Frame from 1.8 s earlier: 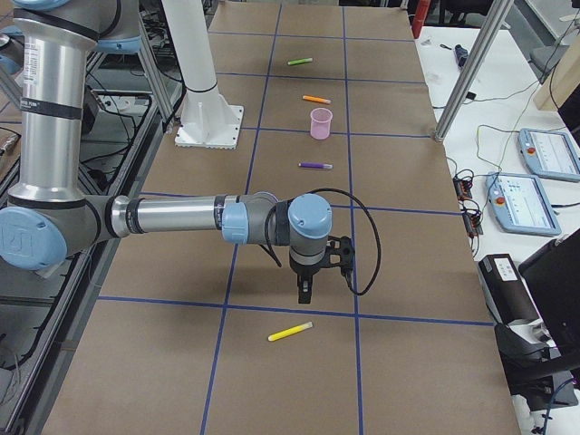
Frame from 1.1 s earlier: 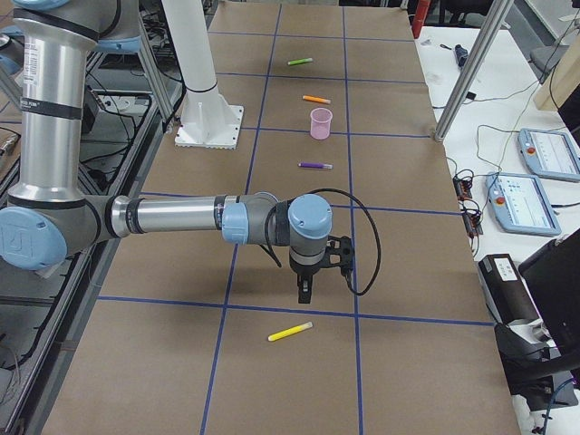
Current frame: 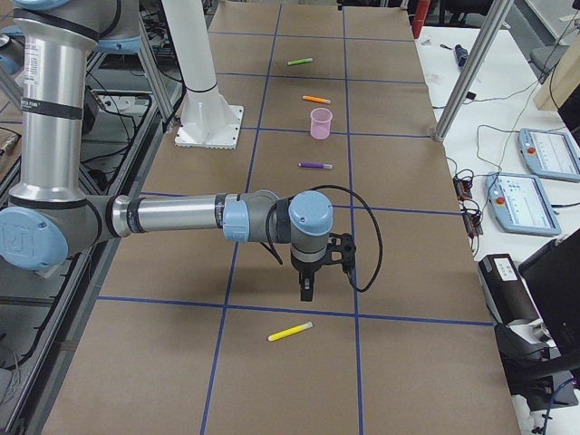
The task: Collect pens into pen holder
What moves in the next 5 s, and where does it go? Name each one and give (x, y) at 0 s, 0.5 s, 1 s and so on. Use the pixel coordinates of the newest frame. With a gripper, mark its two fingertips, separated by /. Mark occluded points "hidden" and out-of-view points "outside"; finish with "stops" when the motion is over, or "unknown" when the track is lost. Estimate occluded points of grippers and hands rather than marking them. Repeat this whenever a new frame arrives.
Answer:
robot's left gripper: (343, 5)/(340, 13) (334, 21)/(335, 29) (317, 38)/(321, 46) (305, 50)/(309, 60) (303, 56)/(307, 65) (305, 59)/(307, 67) stops

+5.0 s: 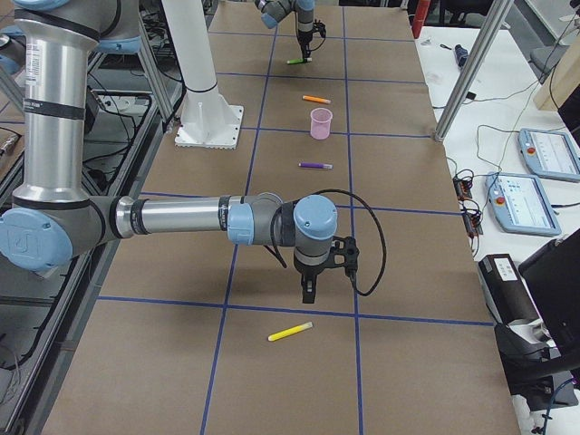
green pen: (299, 61) (310, 51) (321, 42) (332, 42) (344, 42) (354, 44) (355, 51) (356, 58) stops
robot's left gripper: (305, 63)/(305, 65) (311, 54)/(312, 56) (329, 43)/(330, 44) (344, 37)/(346, 37) (357, 31)/(359, 32) (361, 43)/(362, 43) (361, 56)/(363, 56) stops
robot's right gripper: (308, 265)/(308, 296) (314, 261)/(315, 293) (316, 272)/(317, 303) (321, 288)/(324, 318) (316, 288)/(323, 316) (310, 298)/(319, 325) (306, 303)/(314, 330) (303, 310)/(310, 334) (302, 314)/(309, 335) (302, 317)/(307, 336) (301, 318)/(307, 337)

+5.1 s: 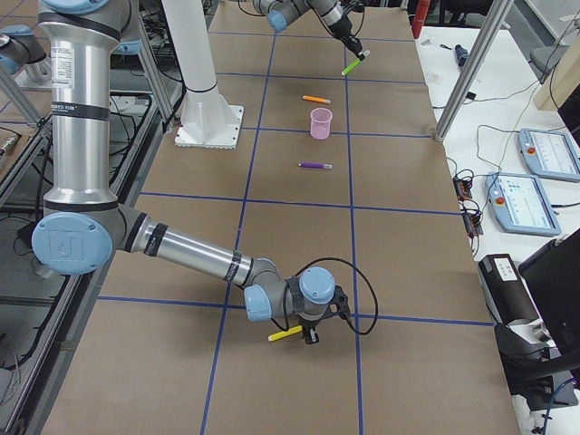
green pen: (355, 63) (355, 63) (355, 63) (354, 65) (349, 74) (344, 82) (340, 90) (337, 96) (334, 103) (328, 112) (323, 121)
yellow pen: (290, 332) (290, 332) (289, 332) (294, 328) (309, 315) (325, 302) (333, 293) (335, 287) (338, 282) (341, 271) (345, 259)
robot's left gripper: (362, 60)/(364, 61) (362, 60)/(364, 61) (362, 60)/(364, 61) (362, 60)/(364, 61) (361, 62)/(362, 63) (353, 75)/(354, 76) (347, 91)/(348, 93) (346, 96)/(347, 97) (341, 99)/(342, 100) (335, 102)/(336, 104) (333, 100)/(336, 104)
robot's right gripper: (301, 319)/(306, 337) (302, 322)/(306, 334) (302, 323)/(305, 333) (302, 326)/(303, 331) (316, 313)/(318, 318) (338, 295)/(340, 301) (351, 286)/(352, 291) (350, 281)/(352, 286) (352, 276)/(354, 282) (356, 265)/(357, 271) (361, 255)/(362, 260)

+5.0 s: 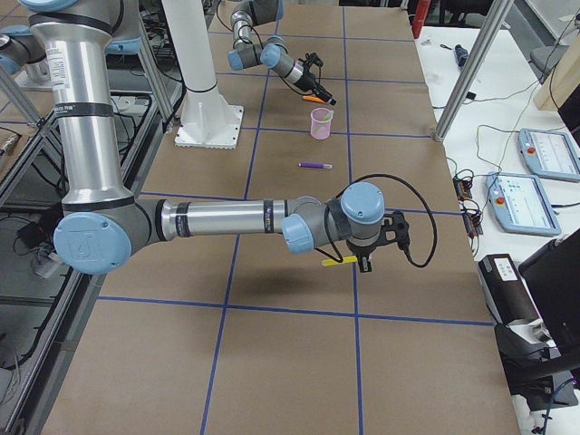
yellow pen: (345, 259) (351, 244) (355, 229) (356, 209) (358, 193) (359, 178) (360, 169) (360, 164) (360, 160) stops
robot's left gripper: (333, 100)/(336, 104) (327, 85)/(330, 91) (332, 80)/(333, 89) (332, 77)/(331, 89) (328, 89)/(326, 100) (328, 97)/(326, 107) (328, 96)/(326, 105) (327, 98)/(325, 105) (327, 100)/(325, 106) stops
robot's right gripper: (361, 254)/(362, 260) (364, 238)/(365, 244) (372, 224)/(373, 229) (371, 205)/(372, 210) (373, 185)/(374, 190) (373, 172)/(374, 177) (372, 165)/(373, 169) (371, 160)/(372, 164) stops

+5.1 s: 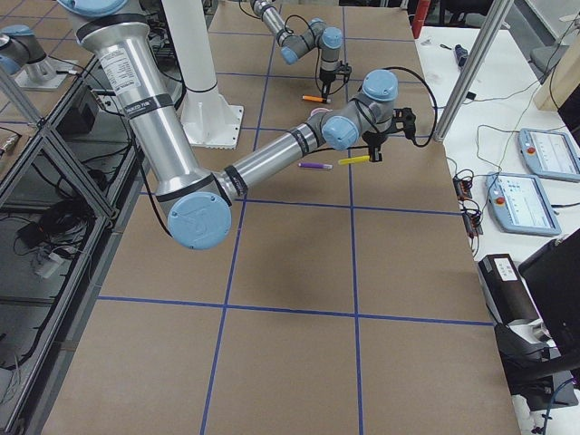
yellow pen: (360, 159) (361, 141) (361, 124) (350, 105) (342, 105) (334, 106) (328, 108) (328, 113) (328, 117) (325, 119) (322, 121)
orange pen: (316, 100) hidden hidden hidden hidden hidden (344, 63) (344, 63) (344, 62) (347, 60) (351, 58)
robot's left gripper: (326, 102)/(325, 105) (332, 96)/(331, 98) (339, 88)/(338, 90) (341, 86)/(341, 88) (349, 74)/(349, 76) (353, 67)/(353, 68) (353, 66)/(353, 67) (353, 66)/(354, 68) (353, 66)/(354, 67) (355, 63)/(355, 64) (362, 54)/(362, 55)
robot's right gripper: (372, 155)/(373, 160) (375, 145)/(375, 149) (373, 121)/(373, 125) (360, 101)/(360, 105) (350, 96)/(350, 100) (339, 99)/(339, 102) (336, 102)/(336, 105) (335, 106)/(336, 109) (336, 106)/(337, 111) (334, 95)/(336, 110) (342, 110)/(343, 127)

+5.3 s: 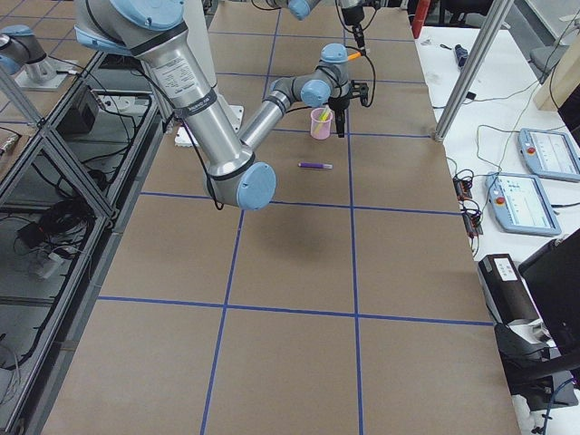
robot's left gripper: (364, 56)/(364, 57) (359, 63)/(360, 64) (345, 80)/(345, 82) (347, 91)/(348, 93) (349, 95)/(350, 97) (349, 98)/(349, 101) (343, 104)/(344, 106) (339, 106)/(340, 109) (341, 87)/(341, 99) (349, 72)/(347, 84) (351, 66)/(350, 77)
robot's right gripper: (341, 121)/(342, 138) (340, 137)/(340, 153) (338, 145)/(338, 160) (336, 150)/(336, 166) (329, 152)/(329, 167) (327, 153)/(326, 168) (327, 154)/(326, 169) (327, 156)/(327, 171) (327, 158)/(327, 173) (325, 156)/(324, 172) (323, 159)/(321, 172)

